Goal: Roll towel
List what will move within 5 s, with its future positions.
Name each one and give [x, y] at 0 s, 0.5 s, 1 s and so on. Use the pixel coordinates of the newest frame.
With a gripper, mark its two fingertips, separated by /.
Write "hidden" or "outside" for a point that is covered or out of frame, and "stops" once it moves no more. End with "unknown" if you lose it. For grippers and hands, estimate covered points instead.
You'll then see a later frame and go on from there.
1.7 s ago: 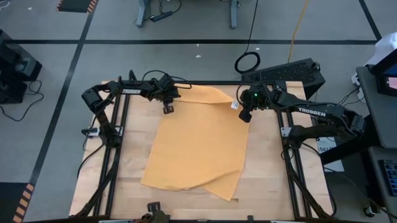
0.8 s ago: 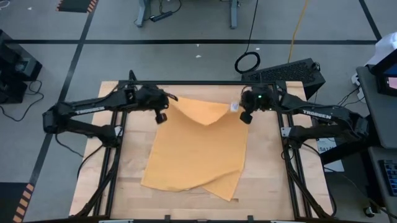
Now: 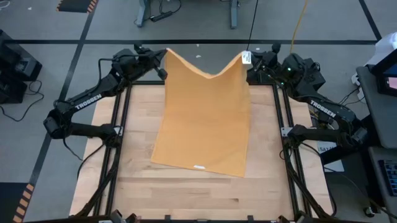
orange towel: [203, 119] [202, 125] [202, 130] [202, 135] [202, 137] [202, 138] [202, 139] [203, 140] [203, 141] stops
robot's left gripper: [167, 51]/[167, 51] [165, 77]/[165, 77] [164, 94]/[164, 94] [164, 111]/[164, 111] [155, 109]/[155, 109] [154, 124]/[154, 124] [154, 134]/[154, 134] [155, 136]/[155, 136] [156, 135]/[156, 135] [154, 136]/[154, 136] [151, 136]/[152, 140]
robot's right gripper: [246, 51]/[246, 51] [243, 80]/[243, 80] [242, 105]/[242, 105] [246, 119]/[246, 119] [245, 132]/[245, 132] [243, 149]/[243, 149] [242, 161]/[242, 161] [240, 168]/[240, 168] [239, 175]/[239, 175] [236, 181]/[237, 178] [236, 184]/[237, 176]

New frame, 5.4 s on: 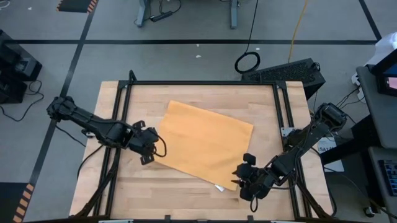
robot's left gripper: [153, 140]/[155, 147] [170, 137]/[173, 144] [168, 149]/[169, 156] [187, 156]/[187, 163] [192, 159]/[193, 167] [198, 160]/[198, 168] [206, 171]/[205, 183] [218, 174]/[217, 185] [219, 174]/[219, 175] stops
robot's right gripper: [232, 181]/[233, 174] [226, 158]/[228, 153] [230, 184]/[230, 178] [238, 194]/[236, 183] [231, 190]/[231, 181] [230, 184]/[230, 183] [225, 177]/[225, 177] [223, 175]/[223, 175] [223, 179]/[224, 178] [231, 186]/[231, 173] [229, 179]/[228, 170]

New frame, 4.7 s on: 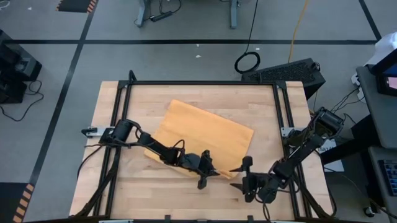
orange towel: [200, 142] [200, 142] [200, 142] [201, 142] [201, 141] [202, 141] [202, 141] [202, 144] [203, 148] [205, 151] [207, 154]
robot's left gripper: [220, 174]/[220, 175] [220, 174]/[220, 174] [220, 174]/[220, 174] [216, 175]/[215, 182] [175, 163]/[174, 172] [148, 156]/[147, 164] [148, 153]/[147, 161] [149, 156]/[149, 156] [155, 178]/[155, 178] [157, 190]/[157, 191] [162, 159]/[162, 159]
robot's right gripper: [230, 183]/[229, 171] [228, 178]/[227, 171] [227, 178]/[227, 175] [227, 176]/[227, 176] [231, 170]/[231, 170] [233, 167]/[233, 167] [233, 167]/[233, 167] [234, 170]/[234, 169] [240, 182]/[240, 182] [249, 189]/[249, 189] [251, 163]/[251, 163]

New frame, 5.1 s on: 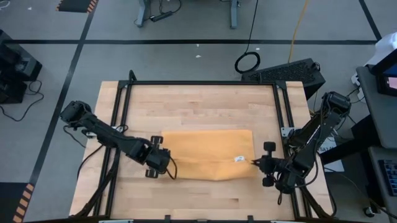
orange towel: [208, 155] [208, 151] [208, 147] [207, 146] [207, 145] [207, 144] [207, 143] [208, 142] [207, 142] [202, 140] [198, 142]
robot's left gripper: [162, 158]/[162, 158] [162, 160]/[162, 161] [159, 137]/[159, 138] [159, 135]/[159, 135] [161, 132]/[161, 133] [164, 130]/[164, 130] [163, 125]/[165, 131] [171, 134]/[173, 140] [166, 145]/[166, 145] [160, 135]/[161, 136] [167, 142]/[167, 142]
robot's right gripper: [252, 161]/[252, 161] [253, 158]/[253, 158] [253, 137]/[253, 137] [248, 134]/[248, 134] [249, 132]/[249, 132] [249, 132]/[249, 132] [253, 133]/[256, 128] [245, 137]/[248, 132] [237, 143]/[238, 143] [236, 146]/[236, 146] [226, 153]/[226, 153]

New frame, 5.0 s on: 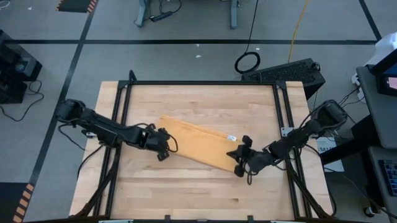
orange towel: [198, 142] [196, 140] [193, 143] [192, 145] [192, 143] [192, 139] [192, 135] [193, 137] [195, 140] stops
robot's left gripper: [166, 141]/[166, 142] [164, 131]/[164, 131] [174, 112]/[174, 112] [173, 139]/[173, 139] [170, 135]/[170, 135] [171, 123]/[171, 123] [173, 133]/[173, 133] [170, 130]/[170, 130] [178, 116]/[178, 117] [179, 153]/[179, 153] [179, 146]/[180, 147]
robot's right gripper: [226, 154]/[226, 154] [228, 145]/[228, 145] [221, 158]/[221, 158] [218, 160]/[218, 160] [219, 162]/[219, 162] [213, 159]/[213, 159] [216, 158]/[216, 158] [213, 163]/[213, 163] [210, 169]/[210, 169] [215, 173]/[215, 173] [209, 176]/[209, 176]

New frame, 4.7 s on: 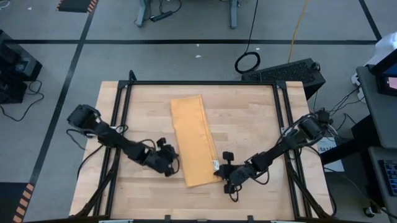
robot's left gripper: [179, 155]/[179, 156] [181, 142]/[182, 143] [181, 149]/[181, 150] [182, 164]/[182, 168] [181, 175]/[178, 188] [177, 190]/[171, 202] [183, 179]/[178, 188] [184, 177]/[180, 183] [182, 180]/[182, 181] [185, 179]/[185, 180] [185, 178]/[185, 179]
robot's right gripper: [213, 174]/[213, 174] [208, 177]/[208, 177] [212, 178]/[212, 178] [223, 192]/[222, 186] [222, 196]/[220, 185] [220, 195]/[219, 184] [220, 195]/[219, 183] [220, 195]/[219, 183] [222, 196]/[220, 185] [217, 189]/[214, 180] [213, 188]/[210, 179]

